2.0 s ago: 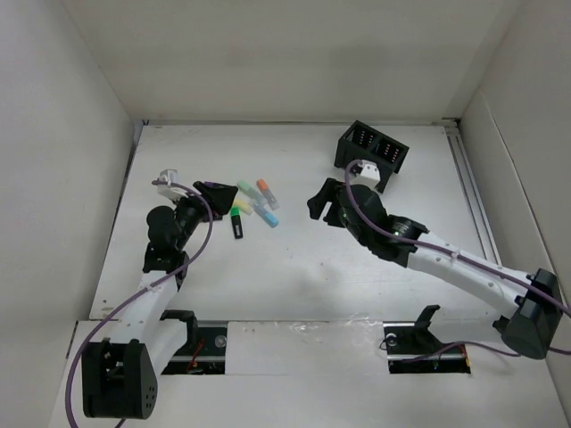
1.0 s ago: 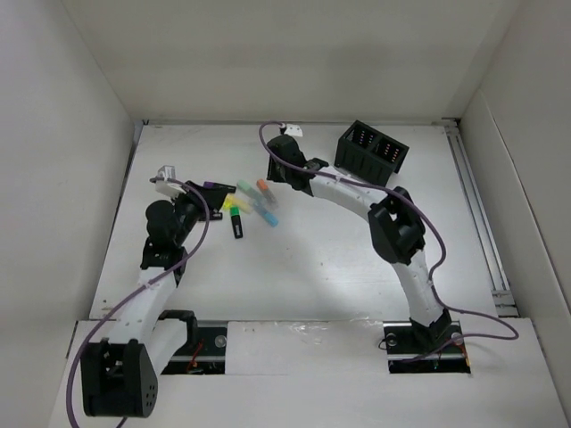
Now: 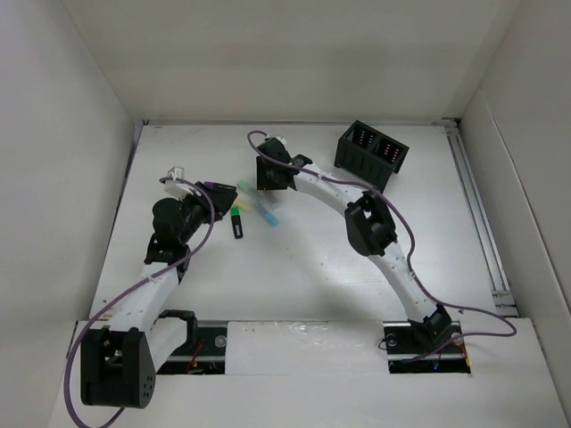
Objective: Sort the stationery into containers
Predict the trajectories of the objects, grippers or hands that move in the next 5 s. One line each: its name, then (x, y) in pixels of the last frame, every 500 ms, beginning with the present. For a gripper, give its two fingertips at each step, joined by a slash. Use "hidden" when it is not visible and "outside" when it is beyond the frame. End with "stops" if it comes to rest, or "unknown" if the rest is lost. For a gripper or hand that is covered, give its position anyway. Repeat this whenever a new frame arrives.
orange-capped translucent highlighter: (268, 193) (278, 188) (286, 191) (292, 186) (327, 135) (371, 109) hidden hidden (366, 144) stops
left gripper: (236, 190)/(230, 205) (237, 191)/(230, 206) (238, 192)/(231, 207) (239, 192)/(232, 207) (242, 194)/(234, 209) (269, 203)/(258, 218) (259, 193)/(251, 214) (255, 192)/(248, 214) (250, 193)/(244, 215) (236, 193)/(232, 217) (239, 195)/(235, 218)
right gripper: (259, 190)/(269, 189) (271, 187)/(282, 187) (279, 178)/(290, 179) (288, 174)/(298, 175) (328, 122)/(337, 127) (369, 105)/(378, 112) (363, 129)/(372, 132) (352, 138)/(373, 141) (311, 141)/(324, 151) (256, 183)/(273, 182) (238, 194)/(256, 192)

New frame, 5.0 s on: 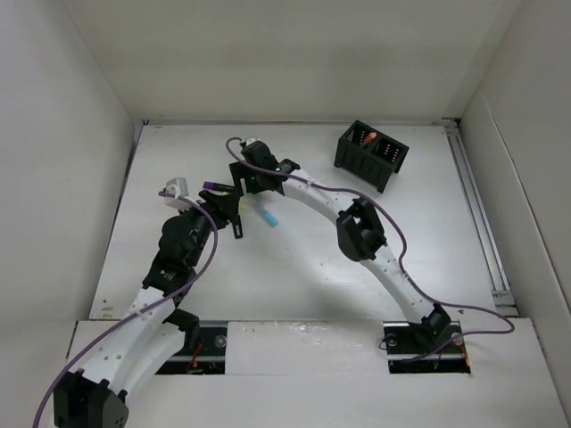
pale green highlighter: (252, 193) (260, 191) (302, 187) (302, 190) (305, 182) (344, 118) (364, 127) hidden hidden (361, 146) (361, 146)
left gripper: (239, 195)/(236, 218) (239, 194)/(234, 218) (245, 194)/(239, 218) (247, 195)/(242, 218) (249, 196)/(243, 218) (252, 199)/(245, 220) (254, 200)/(246, 221) (254, 200)/(246, 221) (253, 199)/(246, 220) (247, 196)/(241, 219) (238, 194)/(234, 219)
right gripper: (237, 194)/(255, 193) (254, 196)/(266, 195) (294, 191)/(306, 191) (294, 182)/(305, 183) (301, 171)/(312, 172) (344, 103)/(355, 111) (362, 119)/(372, 124) (359, 136)/(369, 140) (352, 138)/(373, 143) (302, 179)/(318, 182) (268, 204)/(282, 204)

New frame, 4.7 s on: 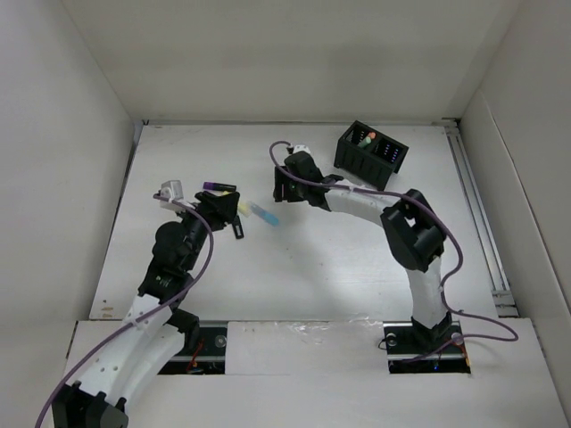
light blue highlighter: (264, 214) (263, 213) (274, 211) (292, 209) (290, 209) (293, 208) (331, 160) (362, 123) hidden hidden (352, 139)
left gripper: (239, 193)/(235, 218) (238, 195)/(234, 220) (239, 196)/(235, 221) (241, 197)/(237, 221) (242, 198)/(238, 221) (243, 198)/(239, 221) (247, 199)/(241, 221) (250, 200)/(243, 222) (250, 200)/(243, 222) (247, 199)/(241, 222) (234, 196)/(230, 223)
right gripper: (276, 201)/(291, 202) (261, 208)/(274, 206) (266, 209)/(277, 207) (283, 207)/(294, 206) (281, 201)/(292, 201) (286, 197)/(296, 197) (329, 145)/(339, 149) (360, 114)/(370, 119) (355, 128)/(369, 132) (331, 133)/(346, 139) (279, 161)/(293, 165)

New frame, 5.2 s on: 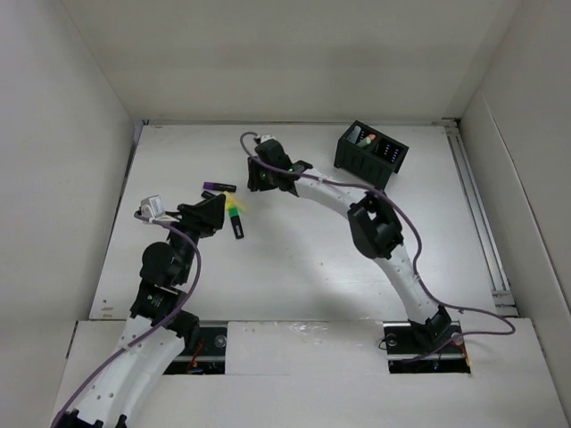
pale yellow highlighter: (236, 203) (236, 203) (236, 203) (239, 206) (240, 208) (243, 208) (256, 211) (264, 212) (266, 216) (274, 219) (320, 148)
left gripper: (225, 195)/(222, 225) (228, 197)/(225, 225) (230, 197)/(227, 225) (232, 197)/(227, 225) (232, 197)/(227, 225) (233, 197)/(228, 225) (234, 198)/(229, 225) (234, 198)/(230, 226) (232, 197)/(228, 226) (233, 198)/(229, 226) (240, 200)/(235, 226)
right gripper: (250, 190)/(265, 190) (244, 204)/(257, 200) (243, 210)/(254, 206) (245, 214)/(254, 209) (246, 215)/(254, 210) (248, 217)/(255, 212) (261, 221)/(268, 215) (266, 220)/(274, 215) (257, 212)/(268, 209) (265, 209)/(276, 208) (315, 136)/(326, 140)

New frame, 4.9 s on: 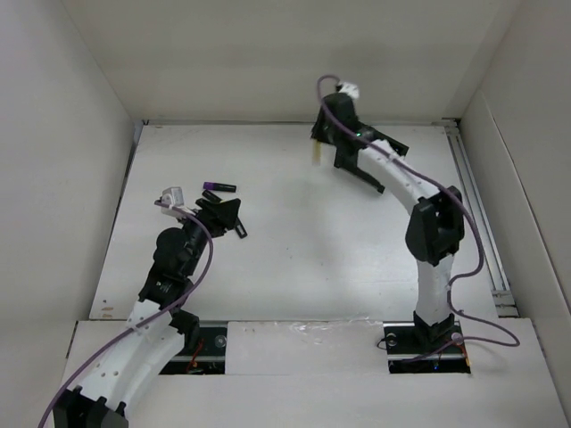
pale yellow highlighter: (317, 149) (347, 137) hidden hidden (359, 138) stops
black marker with green cap: (238, 223) (238, 223) (238, 223) (238, 223) (238, 223) (238, 223) (238, 223) (243, 225) (257, 231) hidden hidden
left gripper: (240, 200)/(235, 226) (244, 201)/(238, 226) (245, 201)/(239, 225) (244, 199)/(238, 224) (235, 200)/(234, 223) (222, 198)/(224, 221) (217, 197)/(218, 222) (217, 197)/(217, 225) (221, 197)/(221, 225) (236, 199)/(232, 225) (243, 200)/(237, 225)
right gripper: (312, 137)/(323, 141) (343, 129)/(353, 133) (355, 131)/(366, 135) (350, 135)/(370, 140) (306, 162)/(324, 168) (249, 199)/(265, 201) (224, 217)/(241, 216) (232, 223)/(245, 221) (265, 221)/(276, 221) (351, 169)/(361, 172) (379, 150)/(388, 154)

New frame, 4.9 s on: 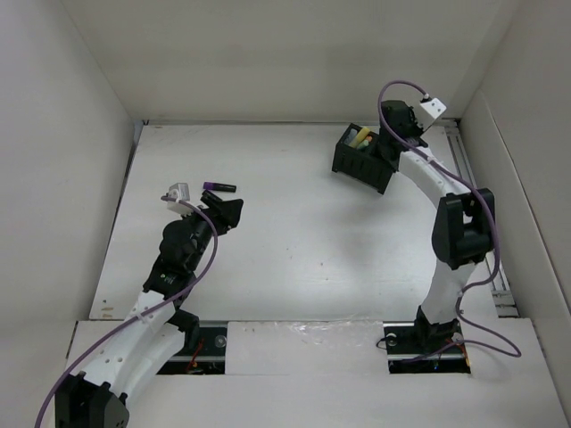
left gripper: (243, 200)/(237, 225) (244, 200)/(237, 225) (243, 200)/(236, 225) (242, 199)/(236, 224) (236, 200)/(235, 222) (230, 200)/(229, 221) (224, 201)/(224, 220) (217, 202)/(217, 221) (207, 204)/(207, 224) (205, 206)/(204, 223) (208, 208)/(204, 220)
right gripper: (379, 150)/(389, 154) (376, 150)/(385, 153) (373, 150)/(386, 154) (369, 150)/(388, 155) (353, 157)/(370, 163) (331, 170)/(346, 179) (308, 183)/(321, 194) (294, 192)/(306, 204) (294, 195)/(307, 205) (294, 198)/(308, 208) (295, 202)/(310, 211)

